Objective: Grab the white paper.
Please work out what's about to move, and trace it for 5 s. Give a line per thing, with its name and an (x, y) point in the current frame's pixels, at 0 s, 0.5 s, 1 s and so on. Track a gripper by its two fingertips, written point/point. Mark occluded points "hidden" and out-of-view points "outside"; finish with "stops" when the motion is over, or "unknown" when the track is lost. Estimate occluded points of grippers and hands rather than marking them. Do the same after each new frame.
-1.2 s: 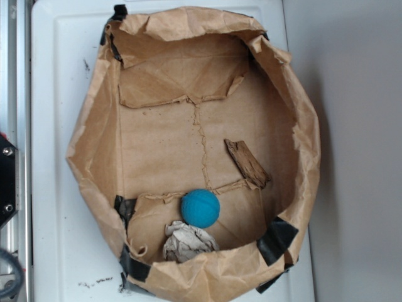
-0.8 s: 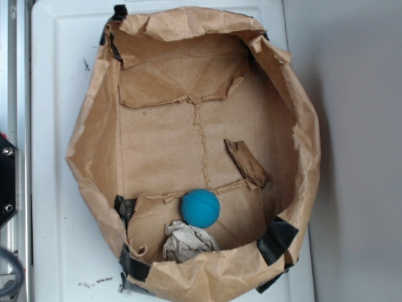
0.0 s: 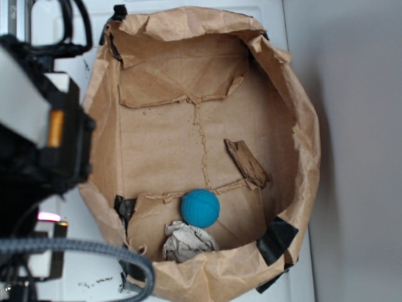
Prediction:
black robot gripper: (53, 213)/(64, 98) (63, 207)/(78, 101) (109, 177)/(147, 121) (155, 148)/(215, 141) (162, 189)/(225, 193) (163, 198)/(226, 202) (192, 172)/(251, 181) (187, 177)/(247, 189) (169, 205)/(228, 219) (175, 215)/(226, 232) (185, 214)/(229, 233)

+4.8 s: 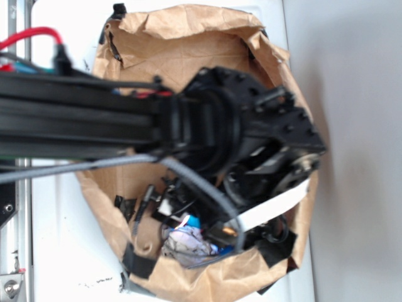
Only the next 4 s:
crumpled white paper: (188, 247) (190, 244) (192, 242) (191, 243) (191, 244) (205, 244) (219, 241) (160, 245) (171, 200)
blue ball: (200, 209) (212, 209) (223, 208) hidden hidden hidden hidden (213, 204) (221, 248)
black robot gripper: (180, 216)/(226, 236) (193, 212)/(233, 229) (207, 208)/(239, 221) (156, 209)/(198, 227) (160, 223)/(202, 242) (190, 229)/(221, 244) (206, 229)/(232, 243) (141, 224)/(173, 235) (151, 193)/(182, 195)

